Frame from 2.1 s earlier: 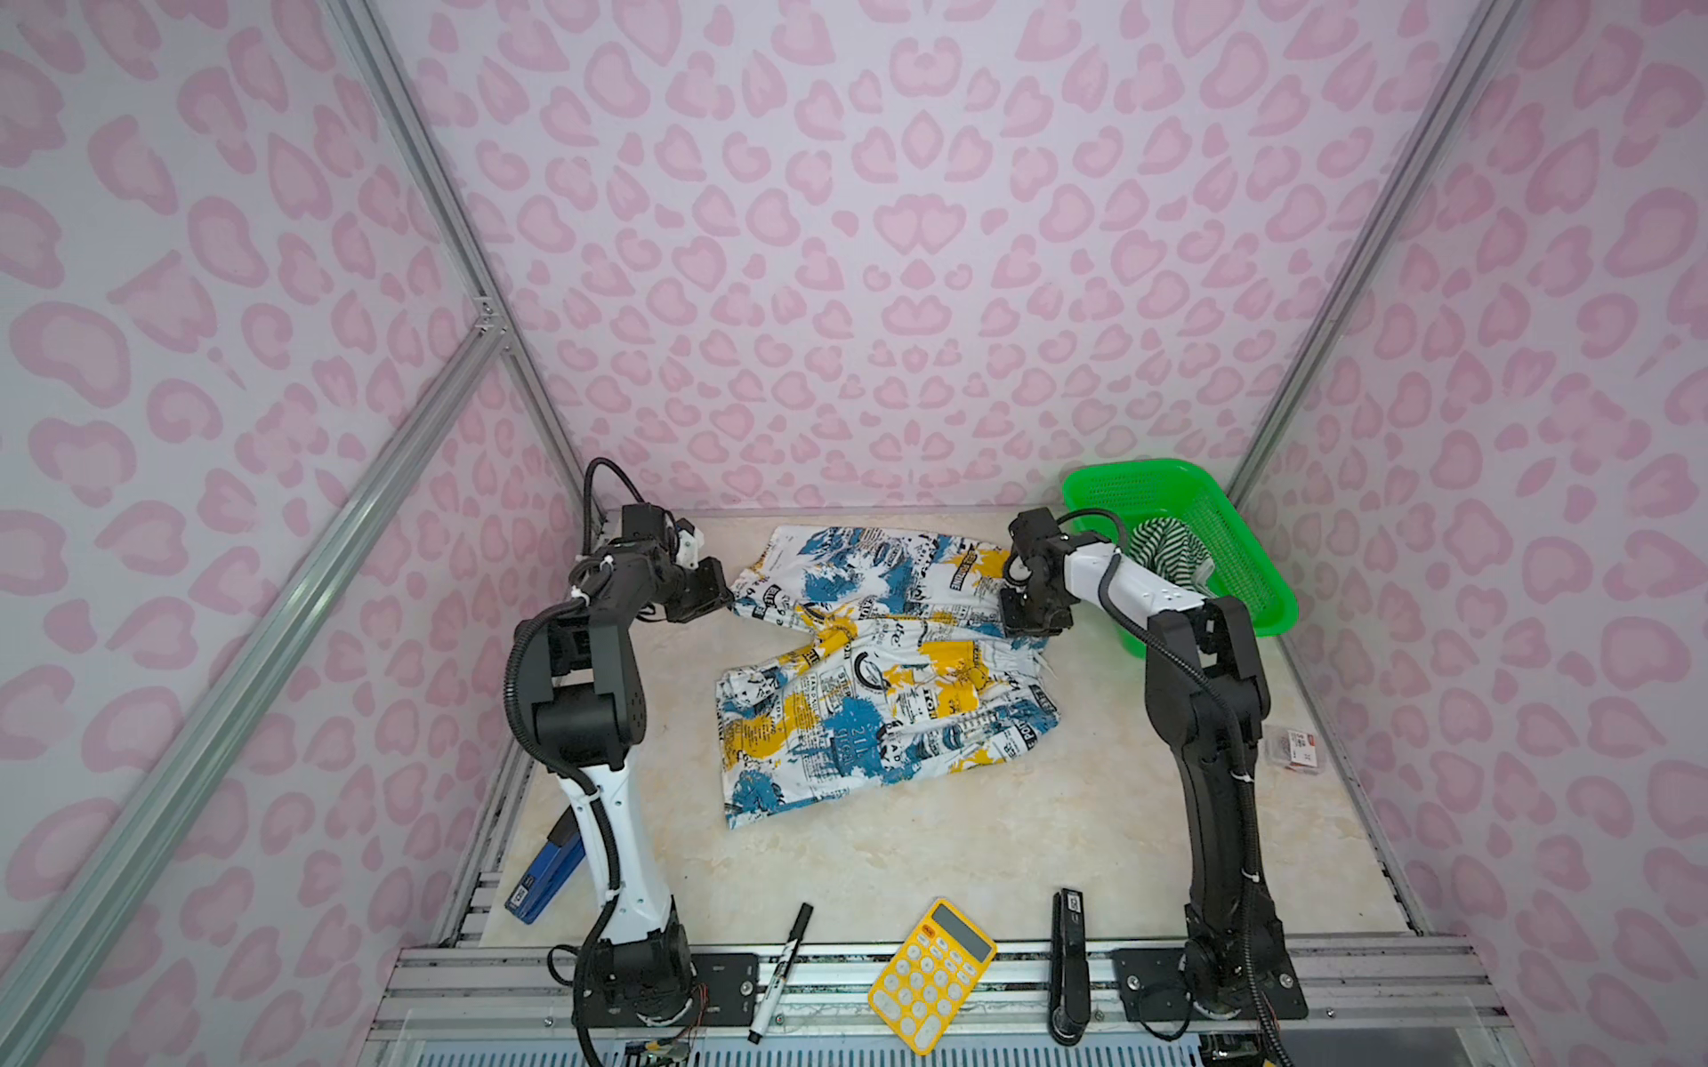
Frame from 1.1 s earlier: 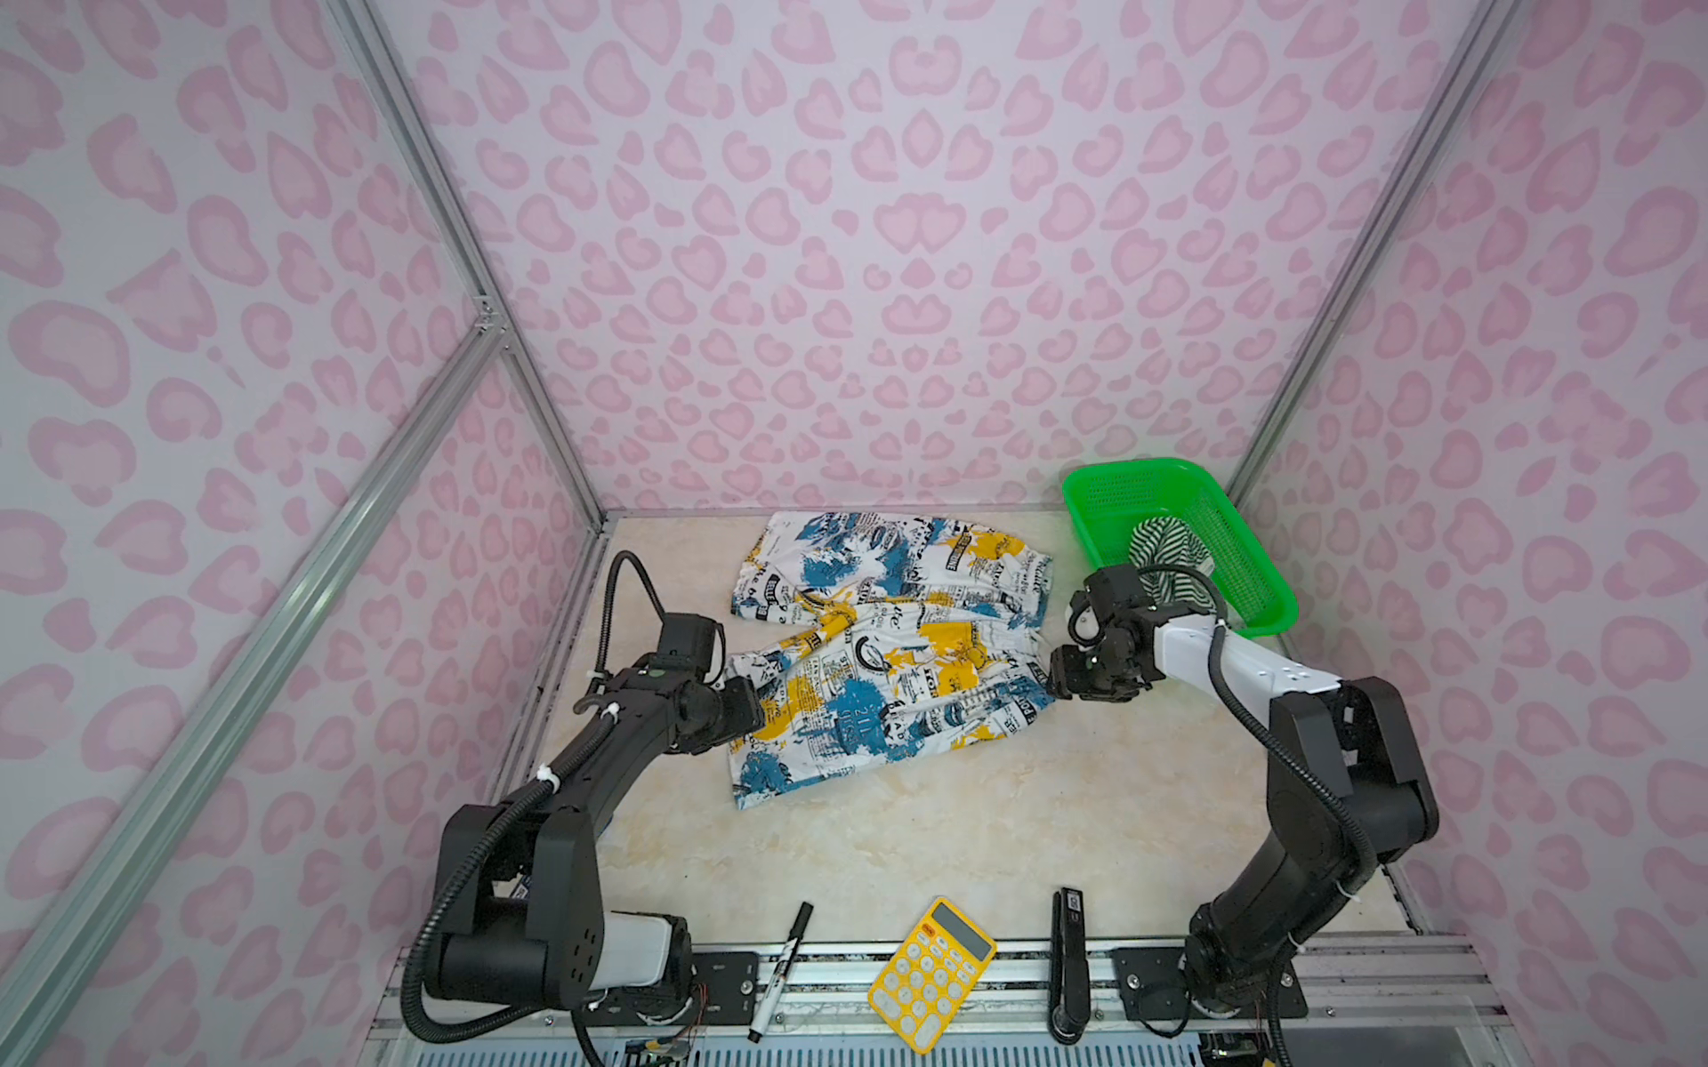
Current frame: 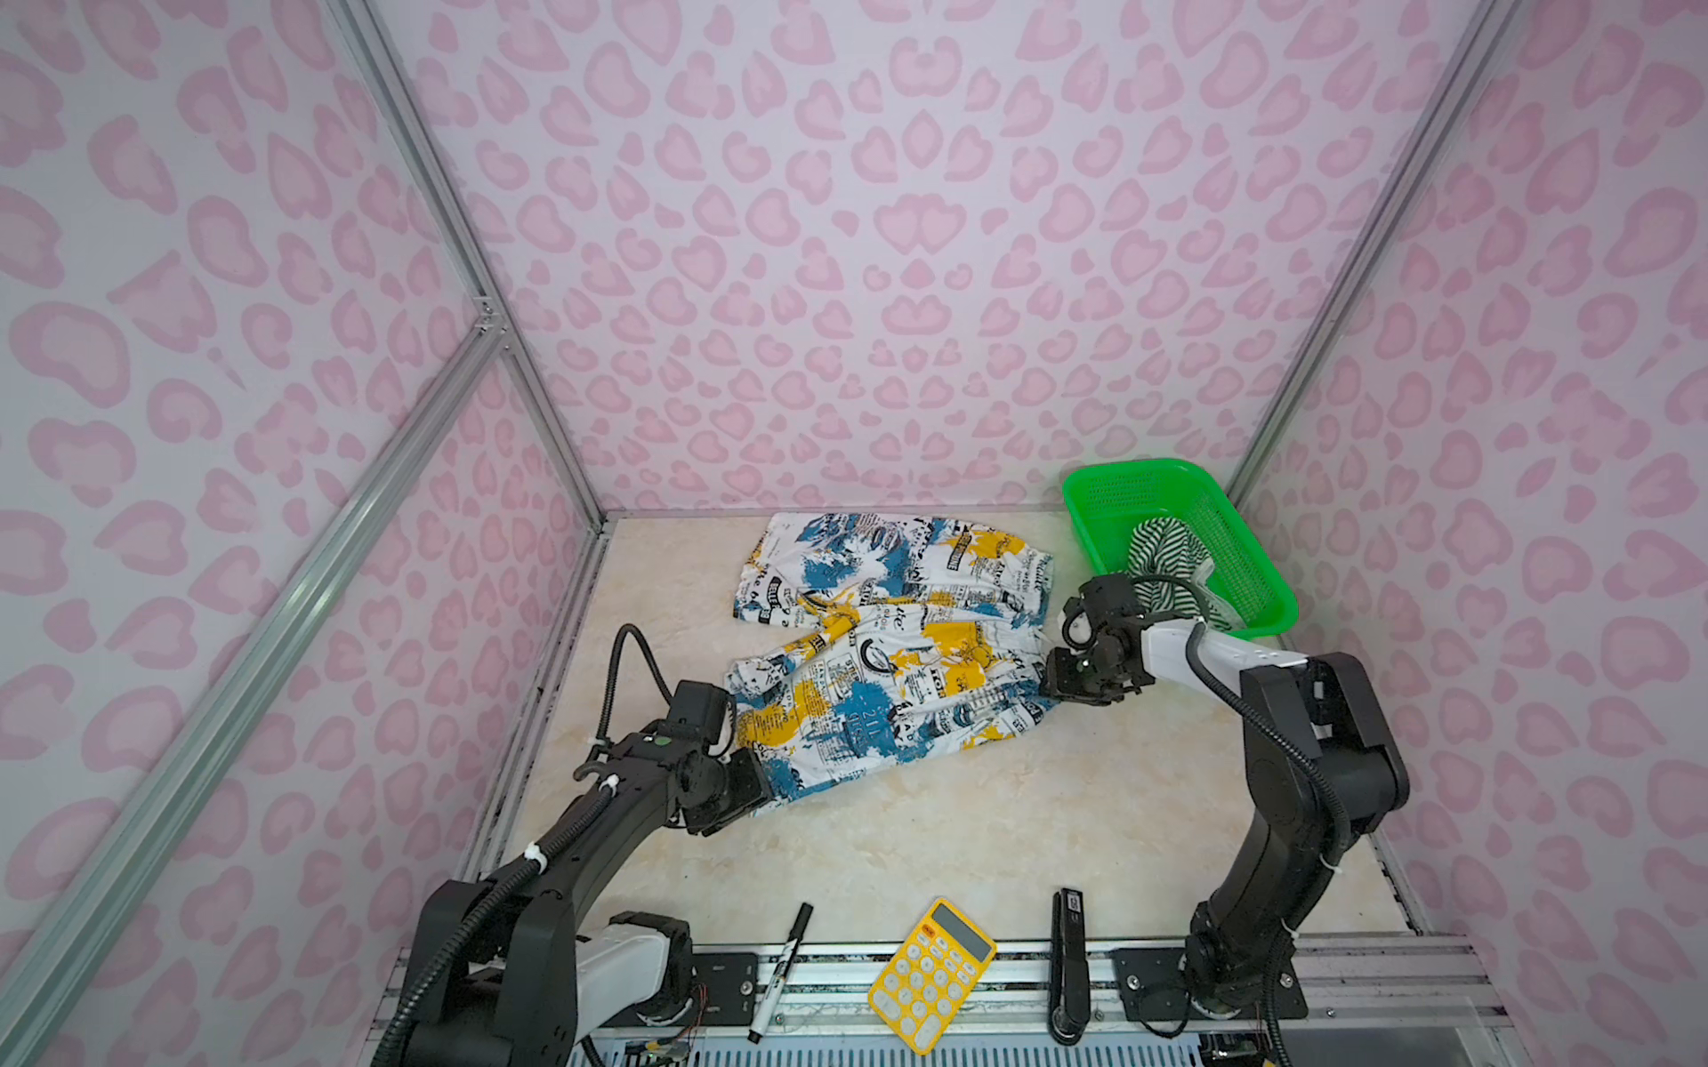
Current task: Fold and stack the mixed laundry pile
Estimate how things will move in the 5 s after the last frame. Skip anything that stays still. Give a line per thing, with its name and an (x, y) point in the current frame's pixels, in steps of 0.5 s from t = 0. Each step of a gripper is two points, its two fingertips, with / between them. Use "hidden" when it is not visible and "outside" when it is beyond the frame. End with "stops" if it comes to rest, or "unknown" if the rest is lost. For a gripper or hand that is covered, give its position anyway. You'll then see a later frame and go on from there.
robot's left gripper: (738, 810)/(770, 792) (774, 794)/(782, 789) (751, 725)/(751, 725) (727, 729)/(727, 729) (682, 750)/(683, 750) (735, 563)/(736, 562) (786, 490)/(786, 490) (780, 528)/(810, 514) (734, 614)/(767, 599) (738, 625)/(765, 614) (749, 636)/(768, 628)
robot's right gripper: (1042, 695)/(1065, 698) (1048, 698)/(1064, 699) (1080, 678)/(1082, 678) (1063, 749)/(1065, 749) (1057, 740)/(1058, 740) (1047, 710)/(1048, 710) (1056, 661)/(1059, 662) (1069, 637)/(1091, 643) (1046, 643)/(1079, 648) (1033, 639)/(1057, 641) (1036, 643)/(1042, 643)

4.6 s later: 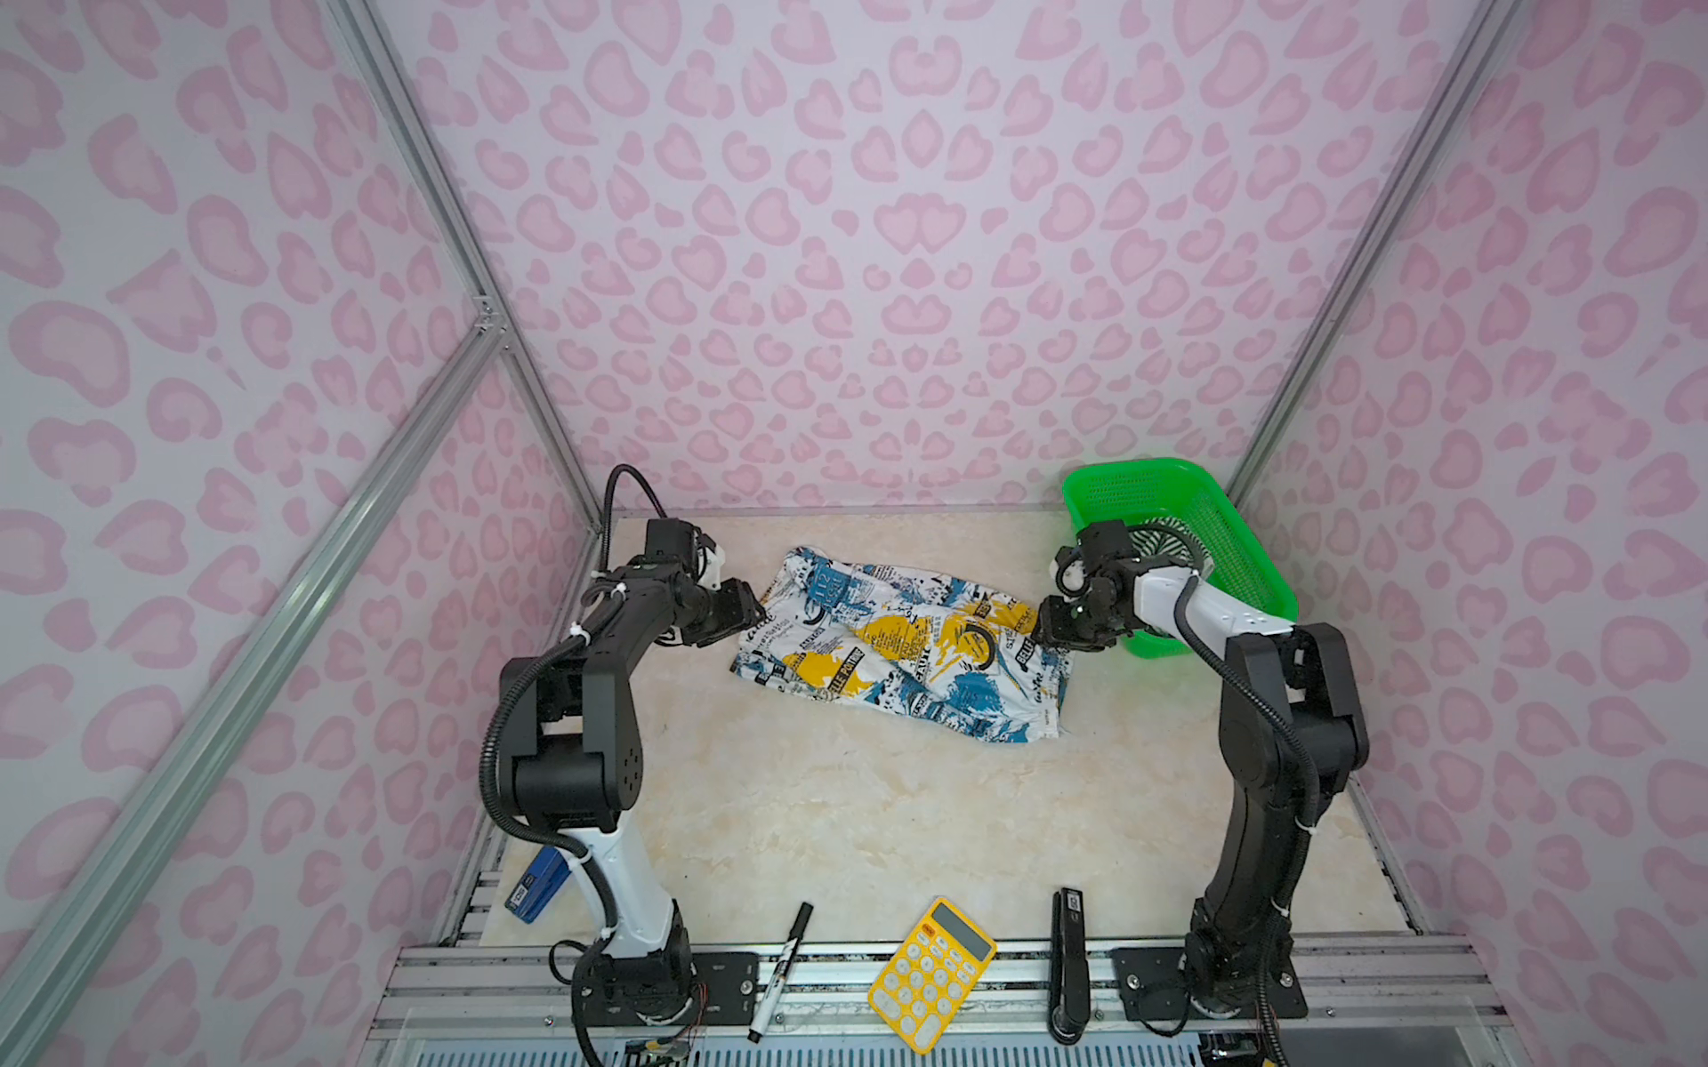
white, blue and yellow printed garment: (902, 646) (902, 648) (909, 646) (915, 643) (911, 644) (907, 646) (900, 658) (890, 692) (886, 707) (881, 705) (887, 690)
robot's left gripper: (736, 627)/(764, 616) (756, 645)/(766, 640) (749, 634)/(749, 634) (748, 696)/(748, 696) (725, 701)/(745, 692) (743, 629)/(775, 618) (783, 658)/(808, 647) (744, 727)/(771, 713) (782, 643)/(816, 636) (881, 673)/(901, 673) (903, 687)/(918, 686)
robot's right gripper: (1033, 640)/(1057, 643) (1038, 641)/(1039, 641) (1065, 607)/(1066, 607) (1083, 621)/(1085, 622) (1084, 605)/(1104, 605) (1041, 638)/(1053, 638) (1013, 652)/(1028, 649) (1008, 677)/(1029, 670) (1037, 693)/(1074, 688) (1021, 701)/(1054, 705) (1013, 691)/(1040, 696)

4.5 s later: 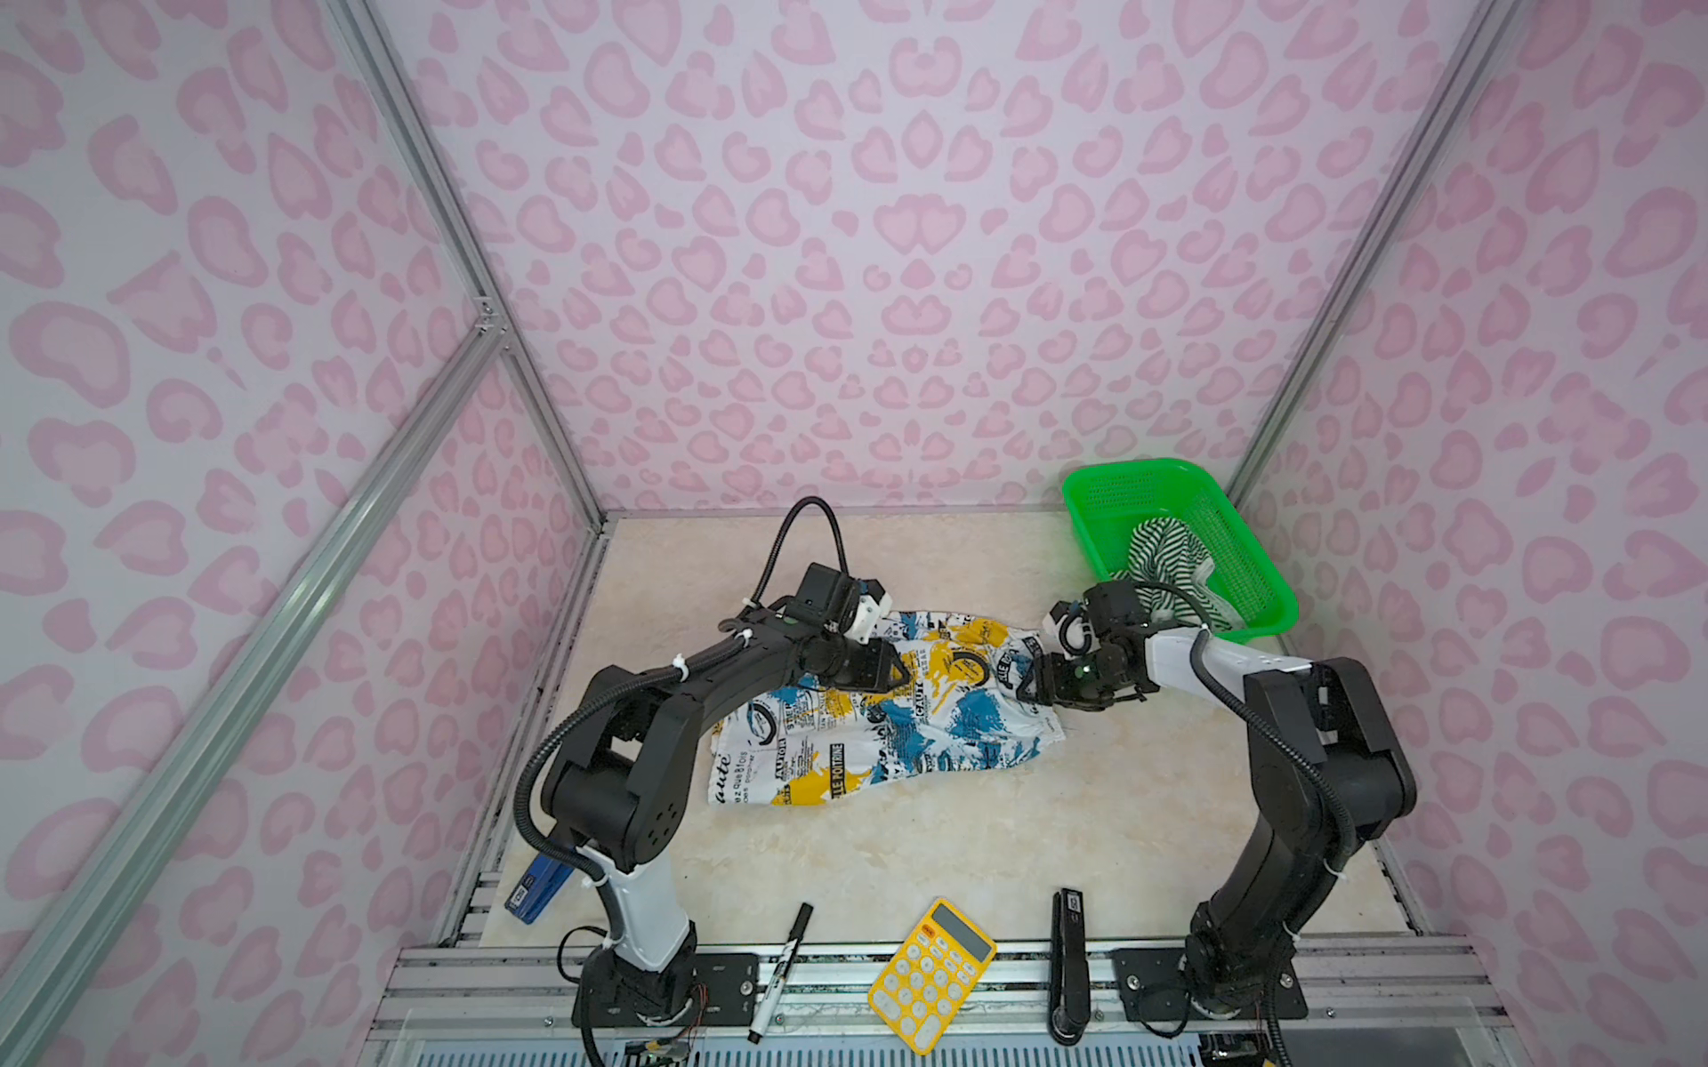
white, blue and yellow printed garment: (881, 704) (888, 689) (893, 675) (895, 675) (918, 687) (936, 693) (934, 689) (932, 686) (912, 684) stops
robot's left gripper: (887, 677)/(907, 677) (904, 685)/(918, 684) (904, 678)/(918, 677) (902, 678)/(915, 677) (943, 692)/(956, 692) (969, 683)/(981, 681) (940, 692)/(942, 692) (936, 694)/(936, 694) (899, 695)/(899, 695) stops
robot's right gripper: (1020, 699)/(1052, 703) (1014, 692)/(1042, 697) (1021, 690)/(1051, 696) (1028, 673)/(1029, 674) (1054, 646)/(1055, 646) (1042, 620)/(1042, 620) (1047, 610)/(1048, 610) (1072, 660)/(1090, 662) (1054, 687)/(1088, 690) (1019, 658)/(1042, 661) (1032, 660)/(1033, 660)

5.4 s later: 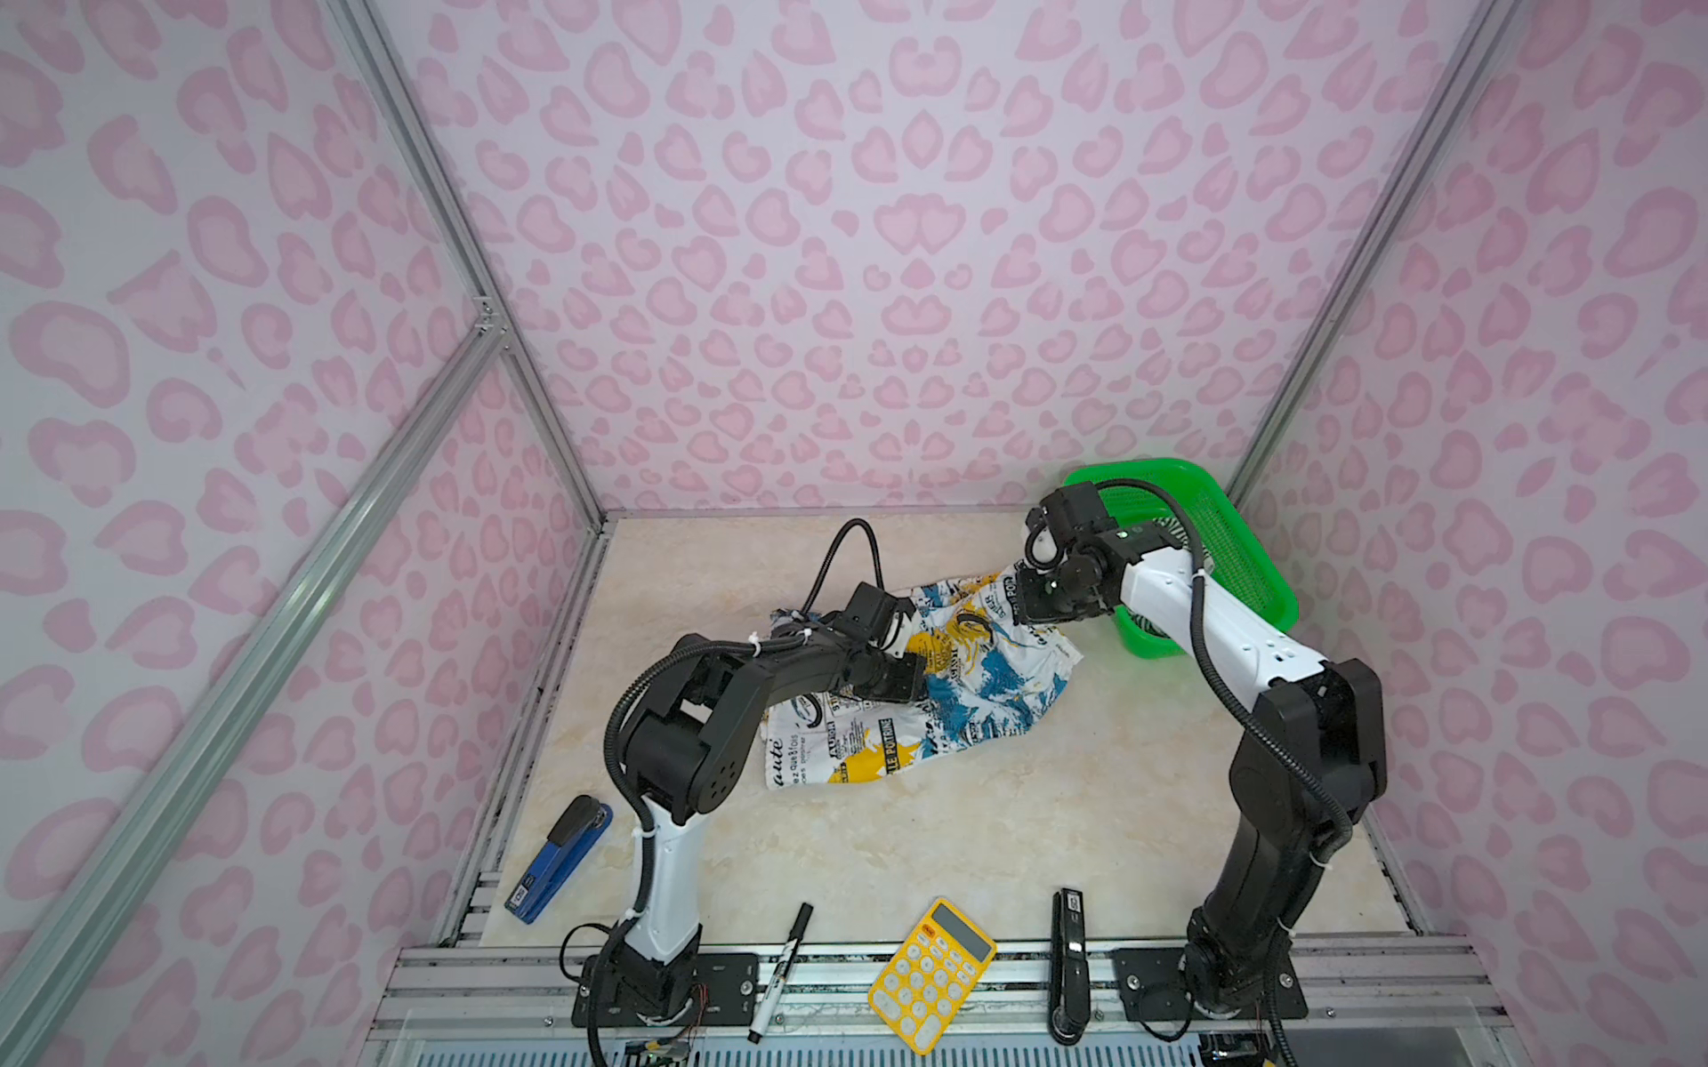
white, blue and yellow printed garment: (915, 686) (918, 694) (905, 686) (908, 686) (914, 687) (909, 691) (904, 691) (901, 691) (898, 694) (894, 696) (880, 699)
robot's left gripper: (921, 694)/(921, 694) (964, 682)/(964, 682) (872, 686)/(872, 686) (874, 702)/(874, 702) (893, 695)/(893, 695) (830, 693)/(830, 693) (826, 668)/(826, 668) (802, 668)/(818, 661) (810, 684)/(835, 671) (838, 652)/(839, 651) (823, 645)/(829, 640)
robot's right gripper: (1026, 612)/(1027, 612) (985, 605)/(986, 605) (974, 595)/(975, 595) (944, 603)/(945, 603) (923, 612)/(923, 612) (890, 643)/(905, 639) (891, 643)/(910, 639) (864, 660)/(898, 650) (881, 658)/(885, 657) (857, 650)/(858, 650) (829, 668)/(836, 667)

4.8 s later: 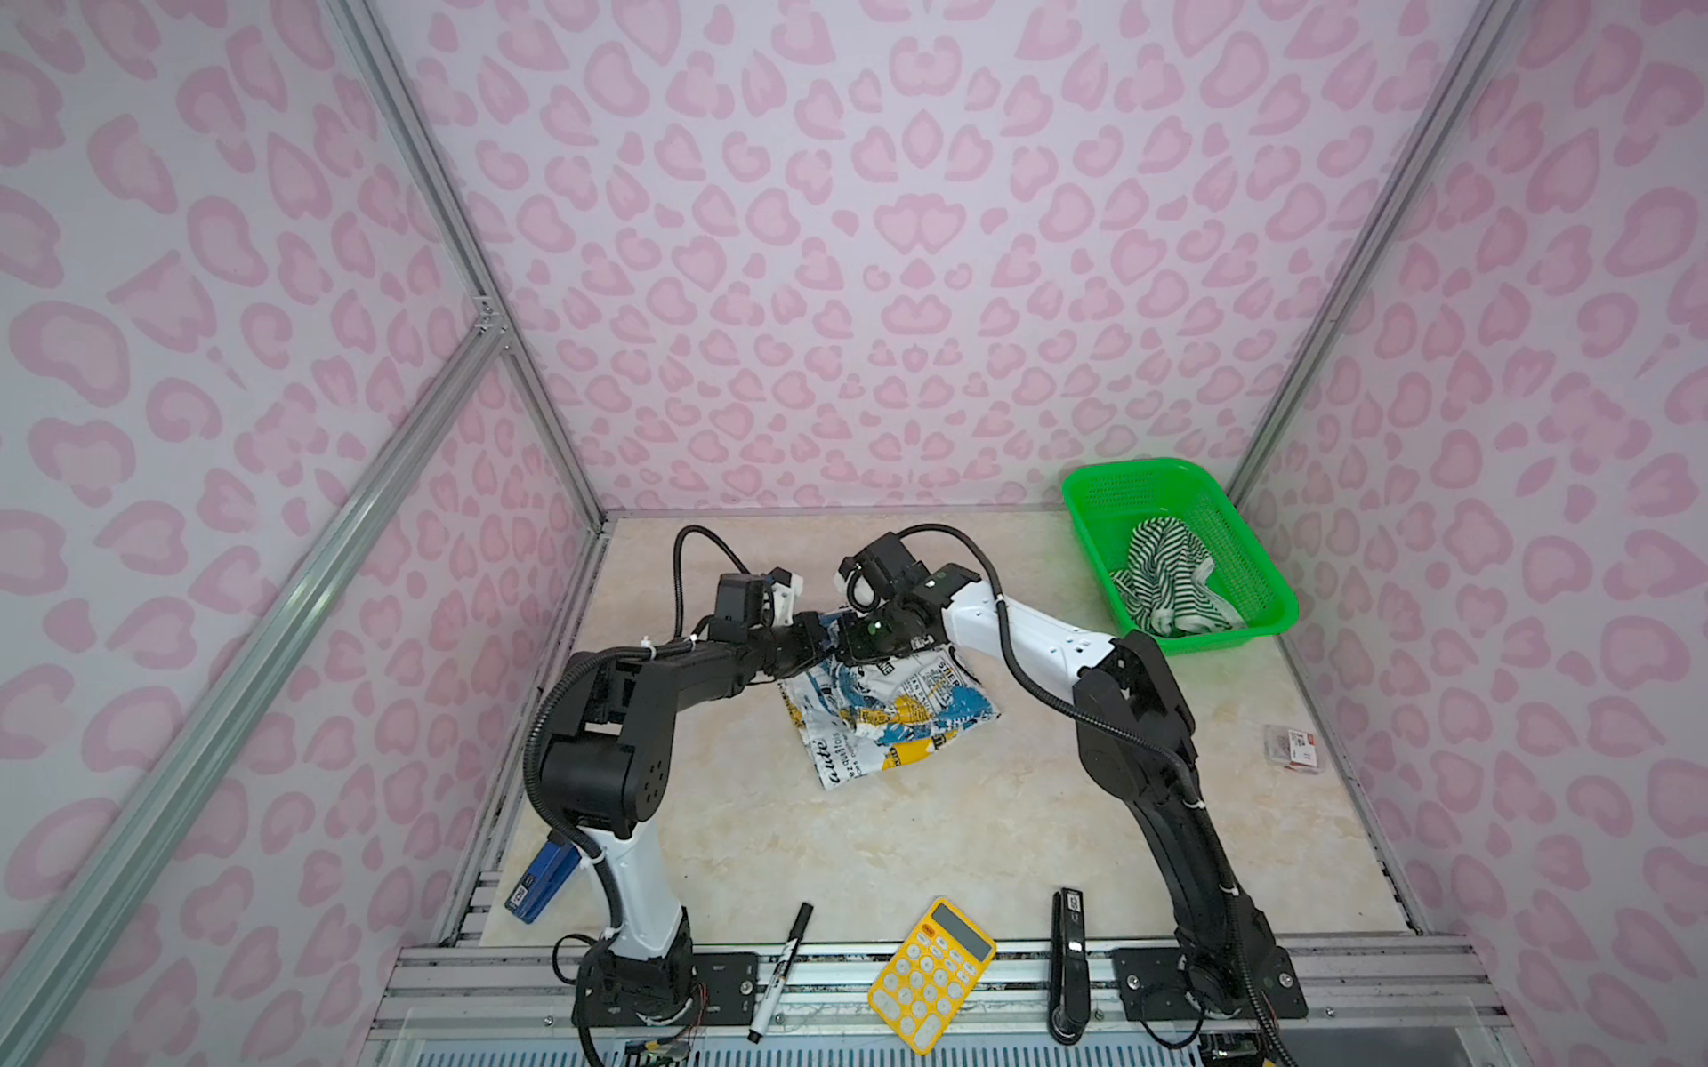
white, blue and yellow printed garment: (883, 699) (876, 699) (875, 686) (875, 686) (875, 686) (880, 688) (870, 692) (873, 676) (870, 640) stops
robot's left gripper: (843, 641)/(844, 641) (793, 643)/(810, 630) (799, 680)/(820, 667) (820, 692)/(848, 682) (793, 702)/(837, 692) (829, 686)/(864, 677) (850, 656)/(851, 655) (826, 723)/(828, 722) (827, 637)/(834, 635) (746, 635)/(794, 622) (738, 713)/(792, 697)
robot's right gripper: (838, 657)/(839, 657) (815, 669)/(833, 666) (876, 645)/(900, 639) (911, 673)/(919, 672) (885, 682)/(891, 681) (885, 688)/(890, 687) (902, 662)/(913, 660) (900, 670)/(908, 668) (903, 779)/(908, 777) (915, 595)/(942, 588) (916, 574)/(938, 573)

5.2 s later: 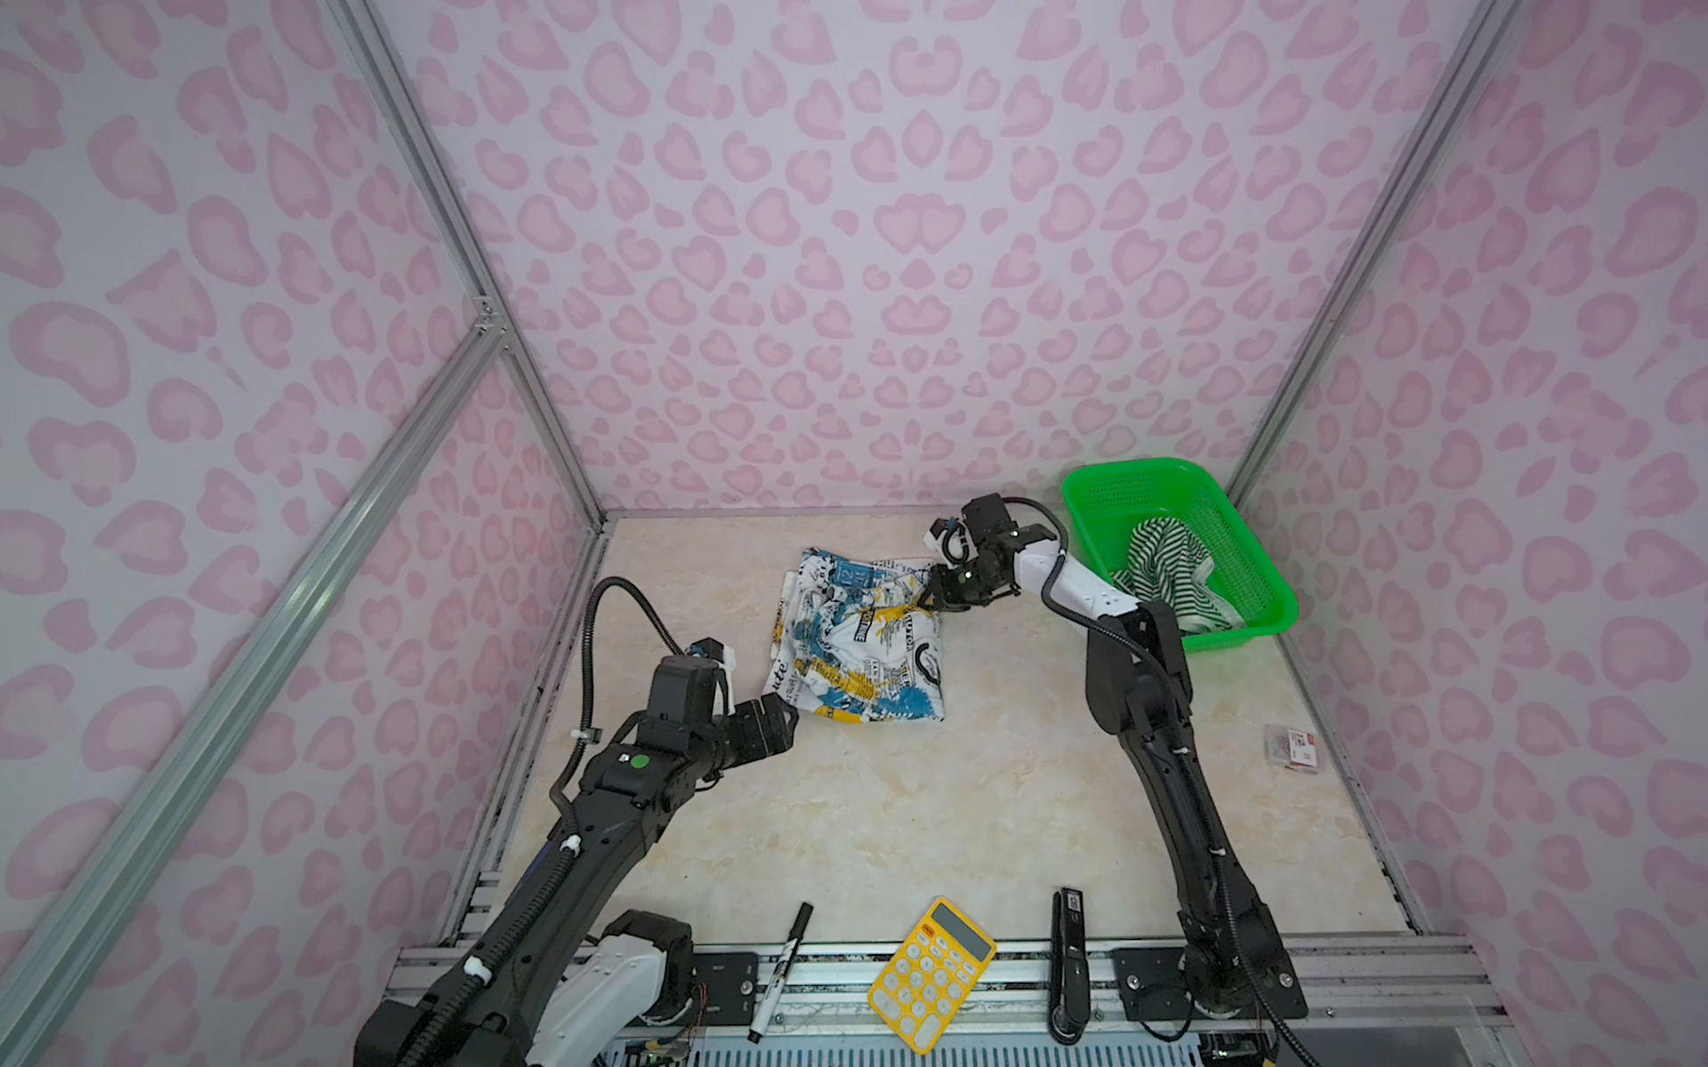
white, blue and yellow printed garment: (857, 638) (873, 707) (870, 678) (870, 666) (813, 635) (712, 590) (686, 587) (695, 592) (710, 600) stops
robot's left gripper: (744, 730)/(795, 714) (820, 731)/(840, 723) (774, 636)/(813, 626) (765, 712)/(813, 700) (750, 639)/(752, 639) (646, 570)/(646, 570) (589, 589)/(624, 571) (624, 641)/(671, 622) (592, 586)/(648, 567) (663, 635)/(696, 619) (674, 667)/(696, 656)
robot's right gripper: (921, 608)/(923, 608) (946, 698)/(953, 699) (933, 698)/(965, 694) (940, 674)/(970, 671) (958, 664)/(989, 659) (1000, 661)/(1033, 658) (1052, 628)/(1087, 628) (1143, 565)/(1186, 573) (1163, 565)/(1205, 574) (1174, 582)/(1215, 592) (1169, 581)/(1209, 591)

